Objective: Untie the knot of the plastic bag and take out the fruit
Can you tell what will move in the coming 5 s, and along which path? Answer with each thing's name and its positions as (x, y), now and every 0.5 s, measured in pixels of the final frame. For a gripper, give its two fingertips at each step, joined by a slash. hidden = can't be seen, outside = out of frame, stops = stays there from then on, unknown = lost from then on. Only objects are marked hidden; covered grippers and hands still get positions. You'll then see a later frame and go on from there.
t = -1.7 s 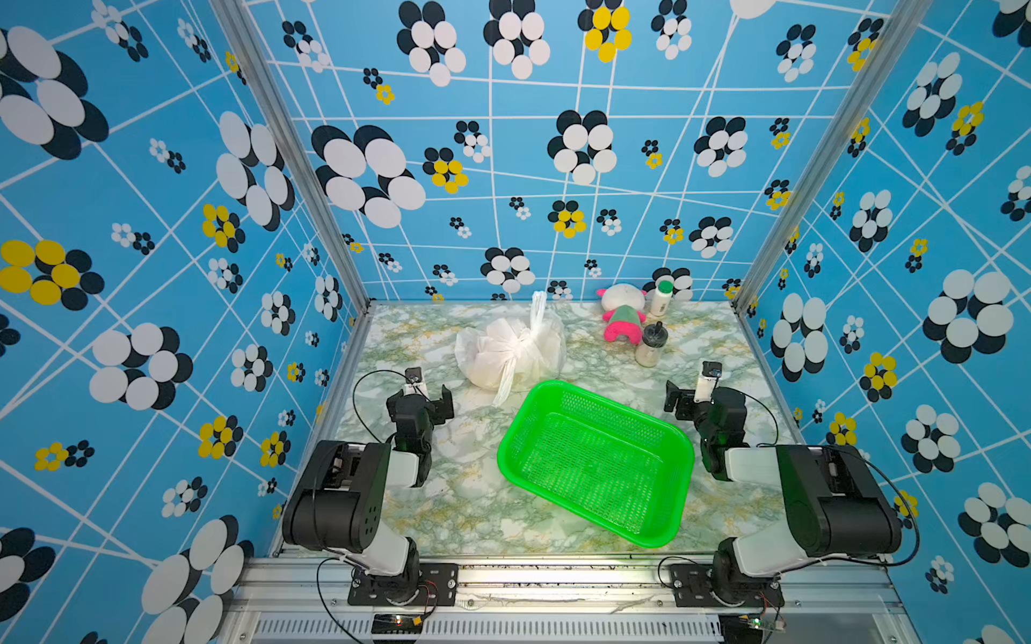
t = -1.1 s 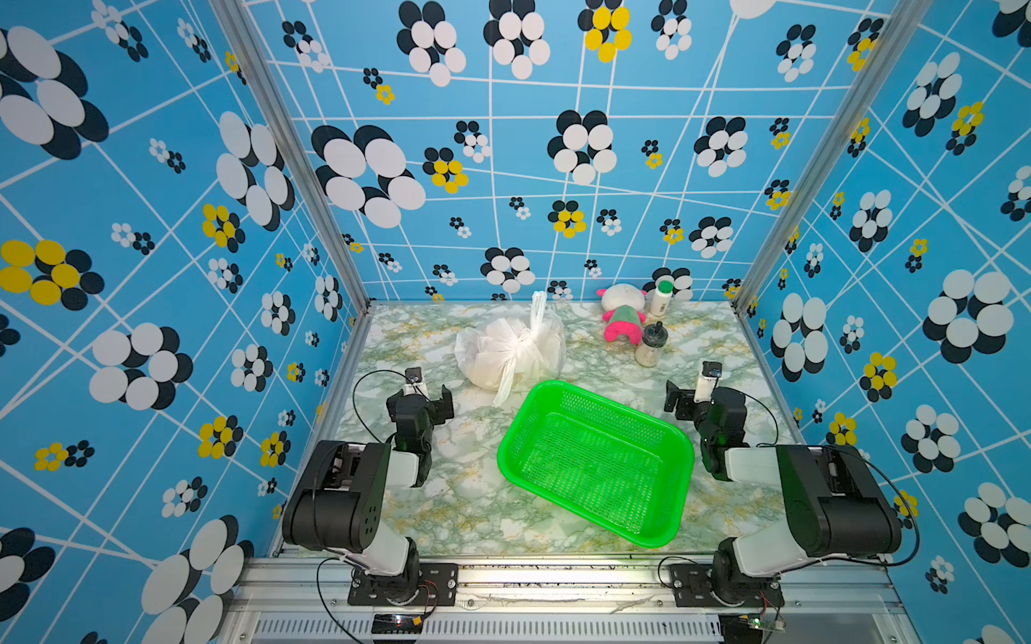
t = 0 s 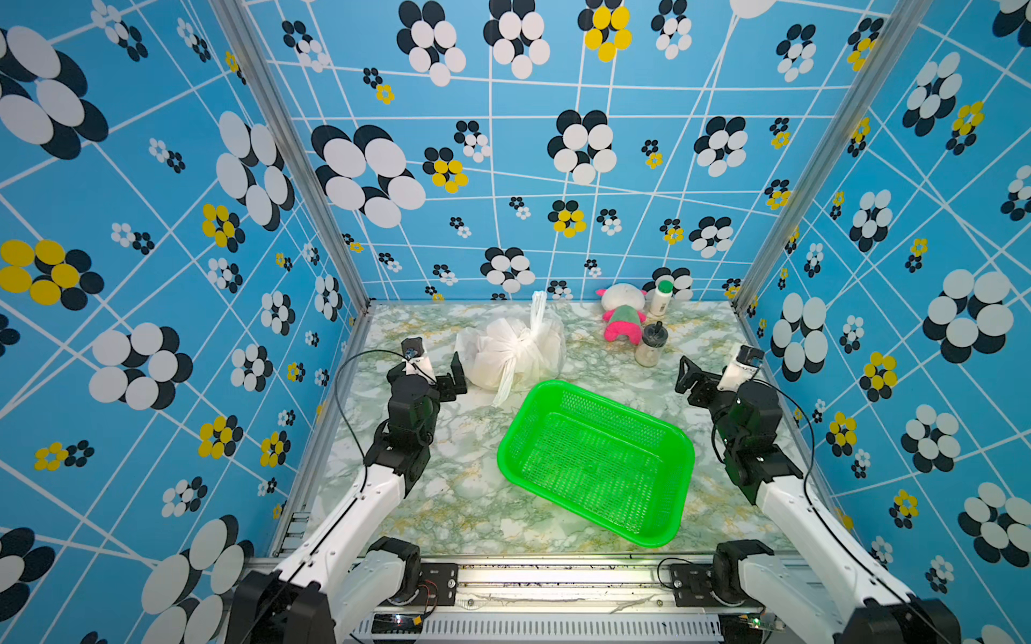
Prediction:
green plastic basket: (596, 460) (596, 460) (596, 460) (600, 456) (617, 442) (647, 429) (657, 428) stops
robot's left gripper: (413, 359)/(457, 355) (401, 394)/(439, 381) (466, 408)/(501, 408) (508, 423)/(541, 433) (493, 411)/(529, 419) (461, 398)/(499, 400) (447, 400)/(487, 400) (427, 414)/(467, 411) (435, 409)/(470, 406) (456, 360)/(489, 356) (472, 353)/(503, 350)
robot's right gripper: (683, 359)/(722, 369) (674, 395)/(704, 411) (679, 454)/(711, 476) (668, 458)/(685, 468) (695, 450)/(699, 454) (724, 463)/(727, 467) (733, 452)/(754, 481) (662, 396)/(688, 405) (547, 377)/(573, 370) (512, 356)/(538, 345) (512, 363)/(535, 353)

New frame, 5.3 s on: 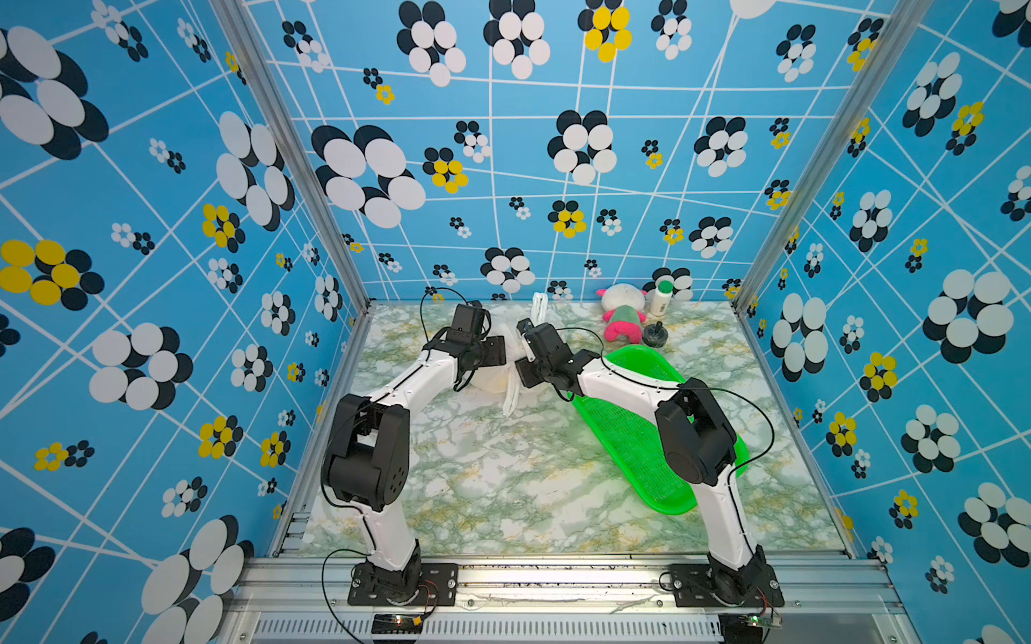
white plastic bag: (511, 356) (511, 356) (511, 361) (512, 385) stops
robot's left gripper: (477, 352)/(504, 349) (478, 354)/(509, 351) (492, 361)/(493, 361) (461, 372)/(496, 371) (470, 388)/(508, 392) (464, 385)/(504, 388) (466, 388)/(505, 391) (471, 394)/(510, 398) (472, 397)/(511, 403) (486, 396)/(494, 397) (474, 390)/(475, 390)
robot's right gripper: (518, 368)/(535, 360) (518, 357)/(532, 352) (531, 361)/(531, 361) (522, 379)/(522, 379) (519, 396)/(535, 387) (517, 410)/(534, 400) (530, 404)/(530, 404) stops

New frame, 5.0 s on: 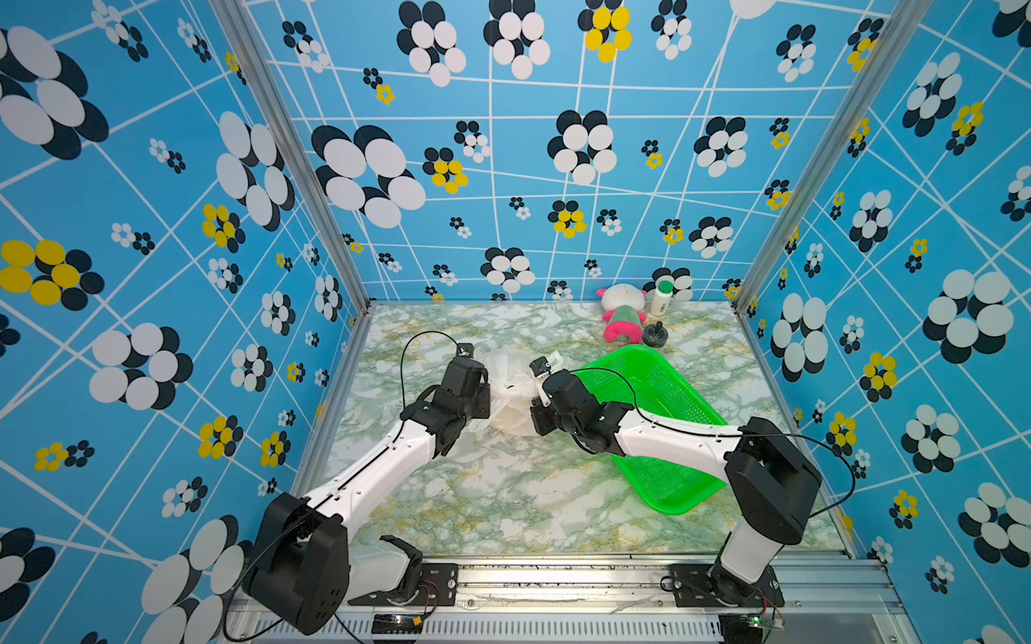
robot's left gripper: (474, 390)/(475, 390) (433, 405)/(434, 405) (435, 408)/(474, 407) (455, 411)/(496, 418) (465, 406)/(504, 414) (468, 404)/(508, 413) (466, 397)/(506, 408) (479, 395)/(488, 397) (464, 389)/(464, 389) (427, 396)/(447, 394) (484, 393)/(517, 416)
robot's right gripper: (533, 402)/(533, 402) (551, 402)/(551, 402) (535, 411)/(561, 395) (524, 396)/(545, 382) (528, 399)/(538, 393) (538, 393)/(538, 393) (538, 391)/(538, 391) (539, 392)/(539, 392) (548, 393)/(548, 393) (553, 388)/(553, 388) (559, 380)/(559, 380)

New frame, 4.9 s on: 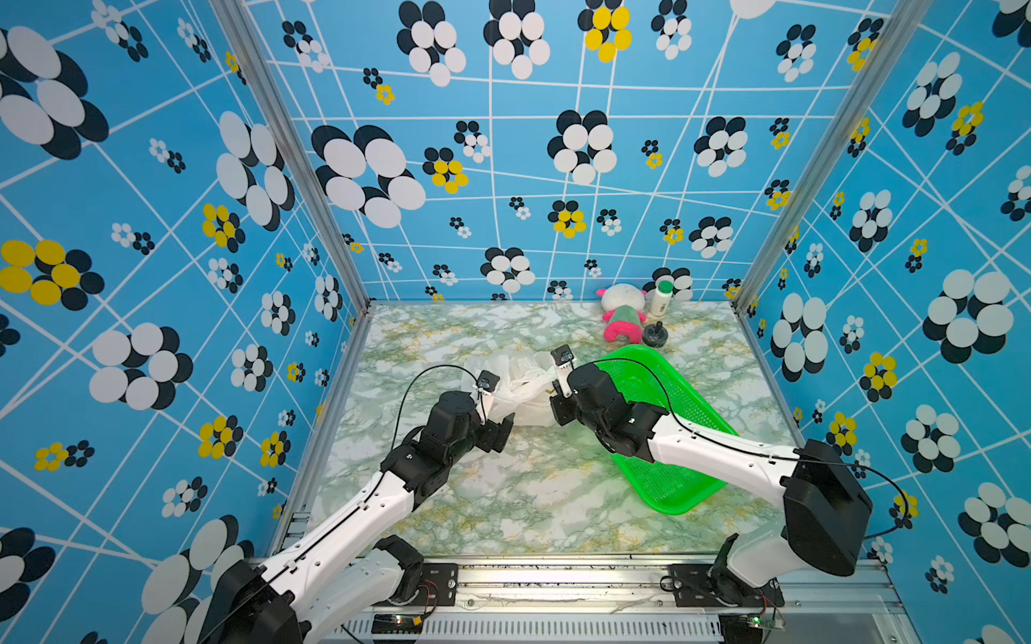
robot's left gripper: (479, 396)/(513, 415) (495, 387)/(525, 414) (514, 390)/(514, 390) (500, 386)/(500, 386) (480, 389)/(483, 391) (480, 394)/(492, 401) (475, 394)/(494, 405) (470, 395)/(470, 395) (465, 398)/(470, 400) (467, 399)/(496, 412) (481, 420)/(511, 443)
robot's right gripper: (554, 384)/(554, 384) (556, 384)/(556, 384) (555, 390)/(555, 390) (567, 384)/(567, 384) (551, 387)/(568, 380) (535, 381)/(552, 372) (552, 377)/(552, 377) (579, 384)/(579, 384) (555, 393)/(584, 382) (541, 380)/(570, 365) (549, 368)/(556, 364)

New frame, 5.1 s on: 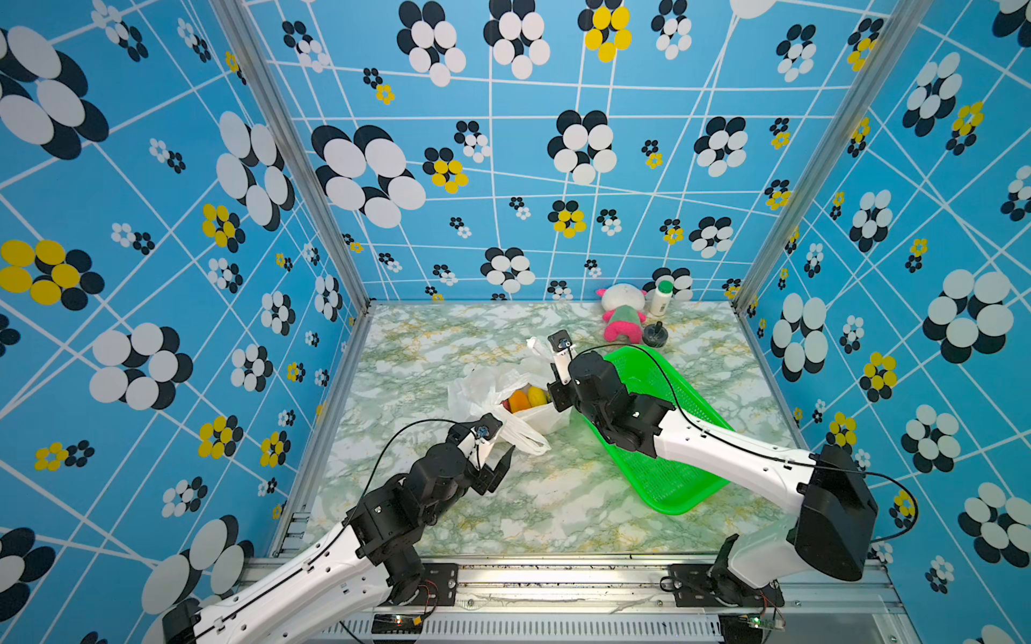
white plastic bag: (509, 402) (509, 404) (509, 404) (509, 400) (497, 372) (469, 351) (472, 375) (475, 399) stops
orange-yellow fruit: (519, 402) (519, 402) (519, 401) hidden hidden hidden hidden (467, 411) stops
red fruit: (504, 406) (504, 406) hidden hidden hidden hidden hidden (446, 414) hidden (446, 414) (446, 414)
yellow fruit: (536, 398) (536, 398) (536, 397) hidden hidden hidden hidden (485, 406) stops
robot's left gripper: (484, 423)/(513, 447) (514, 436)/(540, 473) (525, 414)/(545, 446) (490, 376)/(491, 376) (430, 310)/(431, 310) (419, 312)/(420, 312) (416, 408)/(431, 409) (345, 391)/(398, 386) (430, 355)/(474, 361) (419, 352)/(467, 356) (420, 354)/(468, 358)
robot's right gripper: (552, 366)/(554, 365) (557, 362)/(557, 362) (557, 361)/(557, 361) (566, 356)/(566, 356) (532, 282)/(532, 282) (528, 298)/(528, 298) (537, 391)/(550, 389) (542, 416)/(573, 408) (483, 456)/(510, 427) (465, 449)/(485, 419) (478, 443)/(478, 443)

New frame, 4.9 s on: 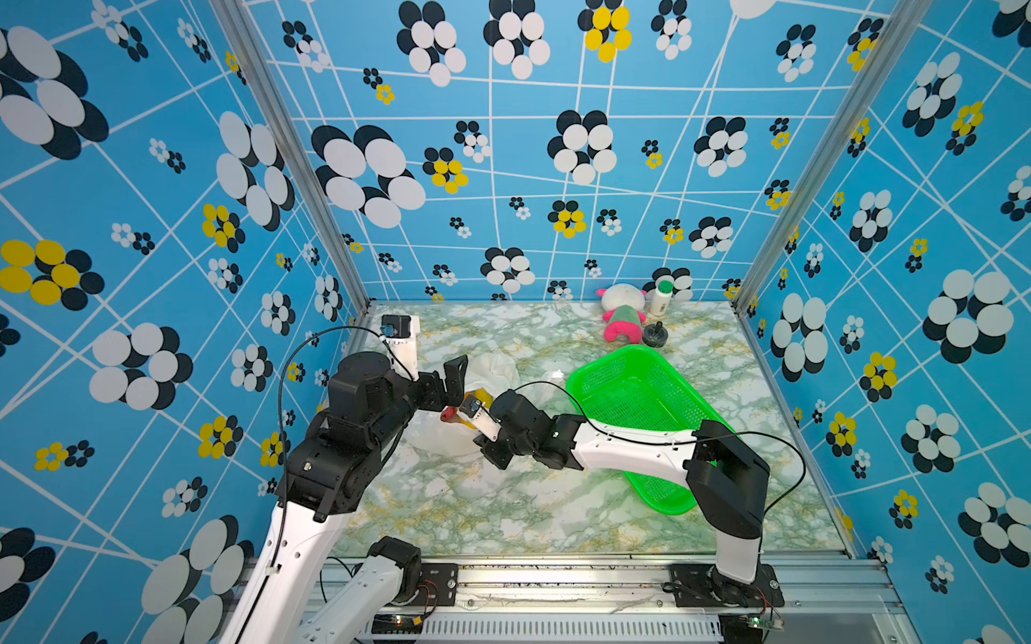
white plastic bag: (475, 406) (474, 409) (474, 411) (474, 411) (474, 411) (474, 413) (474, 414) (494, 382) (511, 393) (508, 411) (506, 419)
orange-yellow fruit: (467, 411) hidden hidden (473, 415) (472, 419) (472, 422) (472, 423) (495, 411) (507, 410) (520, 417) (525, 423)
red fruit: (446, 414) hidden hidden hidden hidden hidden hidden (501, 382) (504, 393) (505, 411) hidden
yellow fruit: (485, 406) (486, 407) (487, 407) hidden (487, 412) hidden (488, 420) hidden (519, 386) (533, 413) (540, 427)
robot's left gripper: (418, 354)/(467, 359) (434, 385)/(478, 390) (442, 386)/(485, 396) (442, 365)/(486, 374) (463, 367)/(504, 388) (449, 392)/(487, 415) (465, 383)/(478, 391) (471, 292)/(472, 292) (492, 341)/(492, 342) (491, 363)/(492, 363) (492, 402)/(492, 402)
robot's right gripper: (475, 442)/(479, 436) (492, 463)/(492, 463) (491, 465)/(491, 465) (486, 465)/(486, 465) (483, 465)/(483, 465) (485, 473)/(485, 473) (488, 474)/(488, 474) (497, 465)/(497, 465) (521, 482)/(526, 472) (533, 471)/(547, 447) (540, 457)/(557, 443)

